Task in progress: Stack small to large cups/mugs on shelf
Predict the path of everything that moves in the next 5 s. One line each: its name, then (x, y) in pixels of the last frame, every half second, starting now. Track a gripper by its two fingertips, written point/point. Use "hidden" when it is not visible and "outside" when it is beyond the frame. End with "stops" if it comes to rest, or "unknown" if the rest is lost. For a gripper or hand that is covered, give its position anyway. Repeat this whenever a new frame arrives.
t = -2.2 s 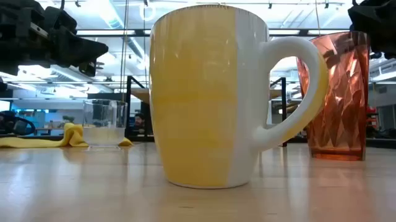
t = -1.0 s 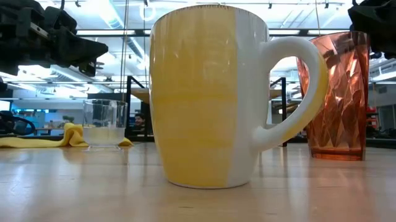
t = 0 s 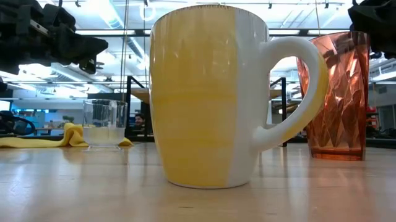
red translucent faceted tumbler: (335, 95) (335, 95) (335, 95) (335, 95) (335, 95) (335, 95) (335, 95) (335, 95) (335, 95) (340, 96) (319, 83)
robot's left gripper: (107, 46)/(106, 44) (103, 16)/(101, 13) (101, 9)/(99, 7) (102, 11)/(100, 8) (103, 16)/(102, 13) (98, 14)/(96, 12) (98, 16)/(96, 14) (99, 26)/(98, 23) (100, 27)/(98, 24) (100, 26)/(98, 24) (103, 28)/(102, 27)
robot's right gripper: (349, 12)/(347, 13) outside outside outside (328, 11)/(328, 13) outside (355, 40)/(355, 41) (351, 42)/(352, 50) (340, 64)/(342, 69) (331, 74)/(333, 77) (317, 64)/(317, 64)

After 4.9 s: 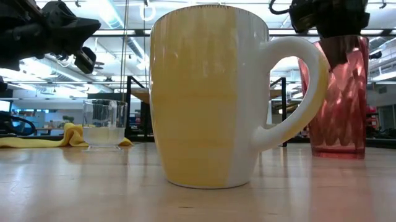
red translucent faceted tumbler: (335, 96) (257, 28) (252, 30) hidden hidden hidden hidden hidden hidden hidden hidden
robot's left gripper: (101, 27)/(100, 25) (106, 32)/(105, 30) stops
robot's right gripper: (328, 73)/(328, 74) (269, 16)/(270, 16) (264, 15)/(264, 15) (247, 39)/(247, 39) (247, 45)/(247, 46) (250, 50)/(250, 51) (249, 50)/(250, 50) (249, 50)/(250, 51) (249, 50)/(249, 50) (251, 57)/(251, 57) (255, 54)/(256, 55)

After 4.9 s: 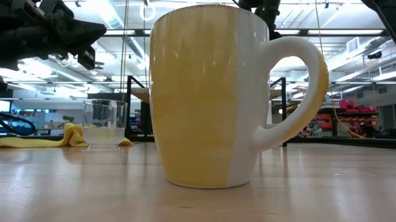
robot's left gripper: (106, 31)/(105, 29) (106, 31)/(105, 29) (106, 31)/(105, 29) (106, 31)/(105, 29) (106, 31)/(105, 29) (106, 33)/(105, 32) (107, 35)/(105, 33) (102, 36)/(100, 34) (81, 16)/(78, 14) (73, 36)/(70, 33) (82, 3)/outside
robot's right gripper: (256, 55)/(256, 55) (254, 54)/(257, 55) (257, 51)/(261, 52) (276, 18)/(280, 20) (322, 2)/(326, 7) (324, 27)/(323, 37) outside/(363, 20) (389, 35)/(362, 56) (377, 51)/(346, 70) (356, 83)/(328, 98) (349, 78)/(321, 93)

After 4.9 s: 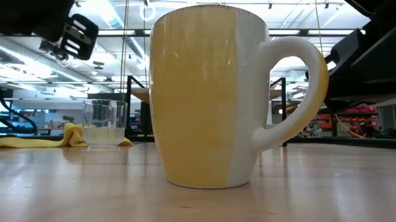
yellow and white mug: (224, 95) (224, 95) (224, 95) (213, 96) (213, 96) (213, 96) (221, 97) (216, 97) (224, 97) (221, 99) (215, 107)
robot's left gripper: outside (130, 43)/(127, 40) (108, 39)/(104, 36) (124, 33)/(120, 28) (134, 34)/(130, 29) (148, 13)/(146, 8) (150, 61)/(147, 53) (145, 57)/(133, 29) (178, 70)/(176, 48) (180, 100)/(181, 89) (169, 120)/(170, 112)
robot's right gripper: (350, 77)/(322, 93) (326, 80)/(303, 92) (289, 84)/(279, 91) (268, 88)/(262, 92) (276, 91)/(270, 95) (275, 91)/(269, 96) (284, 90)/(277, 94) (265, 93)/(260, 97) (263, 95)/(257, 98) (243, 94)/(239, 97) (237, 98)/(235, 101)

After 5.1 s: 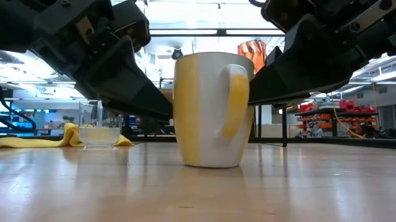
robot's left gripper: (171, 118)/(171, 109) (167, 115)/(167, 106) (167, 115)/(167, 106) (167, 114)/(167, 105) (167, 114)/(167, 105) (167, 113)/(166, 104) (167, 112)/(166, 104) (168, 110)/(168, 101) (169, 109)/(168, 100) (169, 110)/(168, 101) (176, 95)/(175, 85)
robot's right gripper: (238, 98)/(235, 101) (257, 112)/(253, 114) (276, 102)/(271, 105) (288, 90)/(281, 97) outside (308, 122)/(305, 123) (268, 110)/(265, 112) (227, 105)/(226, 107) (216, 93)/(217, 97) (206, 86)/(207, 91) (198, 84)/(201, 89)

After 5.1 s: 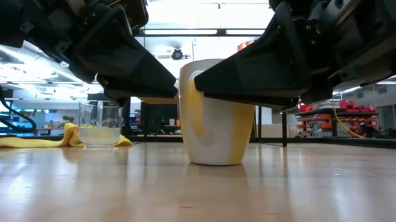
yellow and white mug: (217, 111) (218, 110) (220, 105) (222, 99) (222, 89) (221, 89) (221, 98) (222, 96) (228, 84) (247, 51) (232, 35)
robot's left gripper: (175, 94)/(174, 83) (208, 121)/(208, 111) (220, 116)/(219, 105) (220, 110)/(220, 101) (220, 93)/(219, 86) (215, 85)/(216, 78) (212, 104)/(214, 98) (209, 112)/(212, 104) (195, 130)/(196, 126) stops
robot's right gripper: (197, 85)/(200, 90) (199, 91)/(202, 96) (201, 91)/(204, 96) (201, 93)/(202, 94) (202, 79)/(202, 80) (205, 83)/(205, 84) (204, 96)/(205, 97) (204, 99)/(205, 100) (211, 73)/(211, 74) (253, 32)/(252, 34) (218, 12)/(218, 14)

